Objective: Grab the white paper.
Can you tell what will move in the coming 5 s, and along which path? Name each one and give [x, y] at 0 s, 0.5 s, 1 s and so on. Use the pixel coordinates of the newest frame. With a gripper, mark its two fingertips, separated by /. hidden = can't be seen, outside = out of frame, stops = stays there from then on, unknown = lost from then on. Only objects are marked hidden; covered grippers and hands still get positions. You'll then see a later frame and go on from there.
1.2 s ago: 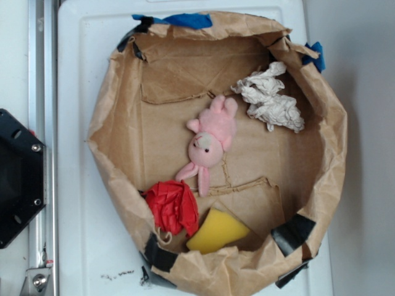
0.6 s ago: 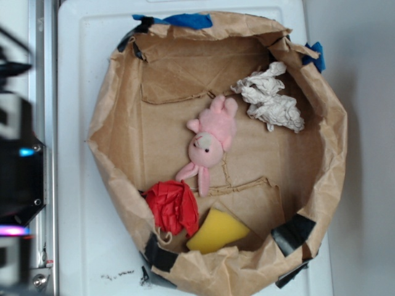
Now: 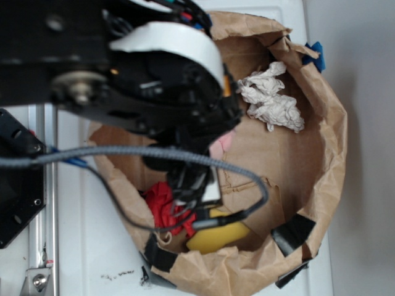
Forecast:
crumpled white paper: [270, 99] [270, 99] [270, 99] [270, 99] [270, 99] [270, 99] hidden hidden hidden hidden [277, 107]
robot's right gripper: [195, 90]/[210, 160] [207, 73]/[229, 137] [208, 73]/[230, 137] [224, 74]/[243, 133] [239, 71]/[256, 124] [261, 65]/[280, 117] [270, 56]/[295, 106] [276, 63]/[298, 99] [283, 70]/[293, 87] [273, 78]/[279, 92] [242, 76]/[247, 91]

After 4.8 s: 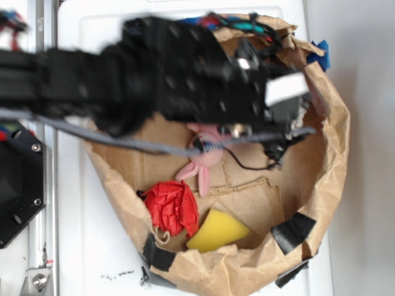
crumpled white paper: [277, 107] [277, 107] [277, 107] [277, 107] [277, 107] [277, 107] [277, 107] [277, 107] [277, 107] [276, 108] [247, 110]
pink plush bunny: [210, 139] [210, 139] [210, 139] [210, 139] [210, 139] [210, 139] [210, 139] [210, 139] [210, 139] [210, 139] [196, 138]
robot's right gripper: [258, 77]/[264, 92] [229, 79]/[233, 95] [234, 72]/[240, 94] [251, 72]/[262, 118] [266, 57]/[279, 111] [269, 53]/[283, 107] [277, 44]/[295, 98] [274, 51]/[289, 98] [279, 61]/[287, 84] [279, 65]/[284, 81] [256, 73]/[260, 89]

